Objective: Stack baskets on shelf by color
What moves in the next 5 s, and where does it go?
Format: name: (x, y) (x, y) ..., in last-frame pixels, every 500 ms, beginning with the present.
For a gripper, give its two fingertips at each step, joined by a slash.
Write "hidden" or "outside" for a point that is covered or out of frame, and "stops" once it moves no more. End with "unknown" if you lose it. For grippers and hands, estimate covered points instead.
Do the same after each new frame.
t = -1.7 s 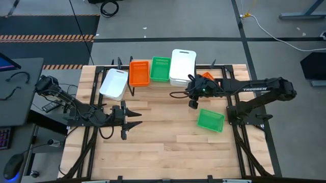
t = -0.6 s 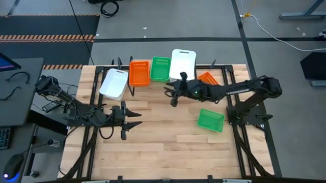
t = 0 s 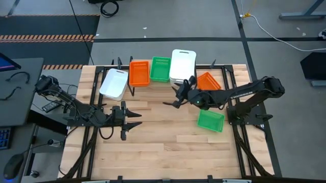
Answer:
robot's left gripper: (142, 116)/(142, 122) (141, 117)/(141, 124) (141, 118)/(141, 125) (141, 118)/(141, 125) (140, 112)/(141, 118) (142, 112)/(143, 118) (144, 104)/(144, 110) (144, 91)/(145, 97) (145, 87)/(145, 93) stops
robot's right gripper: (172, 86)/(174, 83) (176, 85)/(178, 82) (181, 83)/(184, 80) (182, 84)/(185, 81) (181, 94)/(183, 91) (179, 106)/(181, 103) (184, 107)/(186, 104) (200, 116)/(202, 114) (201, 120)/(205, 119) (199, 120)/(203, 119) (196, 120)/(202, 118)

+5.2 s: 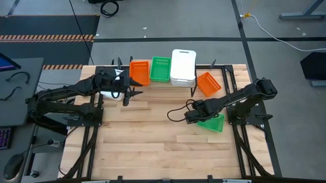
green plastic basket: (211, 120) (211, 120) (210, 118) (198, 116) (176, 115) (166, 94) (157, 74) (155, 61) (160, 62) (161, 62) (161, 66)
robot's left gripper: (143, 86)/(143, 92) (142, 87)/(142, 93) (142, 87)/(142, 93) (143, 86)/(143, 92) (145, 87)/(145, 93) (142, 89)/(141, 95) (140, 88)/(140, 94) (138, 89)/(138, 95) stops
robot's right gripper: (196, 119)/(202, 117) (197, 118)/(203, 116) (195, 119)/(200, 118) (191, 124)/(191, 123) (170, 125)/(170, 125) (161, 116)/(161, 116) (150, 89)/(150, 88) (149, 74)/(149, 73) (156, 74)/(156, 74) (155, 75)/(155, 75) (156, 79)/(156, 78)

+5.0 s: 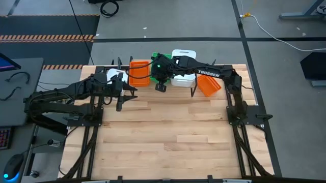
green plastic basket: (161, 66) (161, 67) (160, 69) (160, 70) stops
robot's right gripper: (156, 79)/(156, 78) (156, 80)/(156, 79) (153, 80)/(154, 76) (153, 83)/(154, 78) (152, 82)/(153, 78) (153, 85)/(154, 81) (154, 89)/(155, 84) (158, 87)/(158, 82) stops

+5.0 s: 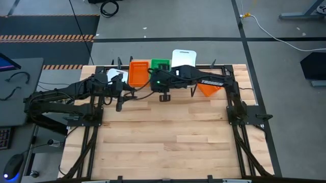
robot's right gripper: (157, 86)/(157, 81) (174, 99)/(174, 94) (185, 111)/(186, 107) (203, 111)/(206, 108) (209, 103)/(212, 100) (208, 100)/(210, 97) (207, 99)/(209, 96) (204, 95)/(207, 92) (203, 95)/(206, 93) (206, 97)/(208, 95) (201, 106)/(203, 104)

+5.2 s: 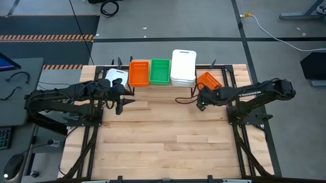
orange plastic basket: (209, 84) (208, 84) (207, 91) (204, 100) (202, 103) (202, 103) (197, 109) (189, 117) stops
robot's left gripper: (134, 95)/(135, 100) (134, 95)/(135, 100) (135, 94)/(135, 100) (135, 94)/(135, 100) (141, 100)/(141, 106) (159, 108)/(159, 115) (162, 113)/(162, 120) (162, 121)/(160, 128) (175, 127)/(173, 133) (180, 122)/(177, 129) (179, 121)/(176, 128)
robot's right gripper: (203, 98)/(205, 96) (210, 90)/(212, 89) (210, 96)/(211, 96) (196, 111)/(197, 111) (189, 121)/(189, 121) (202, 109)/(202, 108) (194, 120)/(195, 120) (181, 123)/(181, 122) (203, 119)/(204, 117) (201, 116)/(203, 114) (199, 110)/(201, 108)

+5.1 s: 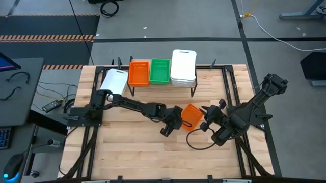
orange plastic basket: (190, 117) (190, 117) (181, 115) (173, 98) (149, 77) (135, 67) (134, 67) (135, 68) (135, 70) (138, 72) (138, 73)
robot's left gripper: (180, 122)/(177, 128) (181, 122)/(179, 126) (174, 126)/(174, 127) (168, 112)/(168, 112) (145, 92)/(145, 92) (133, 79)/(133, 79) (134, 79)/(134, 79) (133, 76)/(133, 76) (134, 82)/(134, 82) (134, 82)/(134, 82) (136, 81)/(136, 84)
robot's right gripper: (199, 109)/(201, 107) (199, 109)/(201, 107) (198, 111)/(200, 109) (196, 113)/(198, 111) (186, 111)/(188, 108) (173, 102)/(174, 99) (177, 82)/(178, 79) (175, 78)/(176, 75) stops

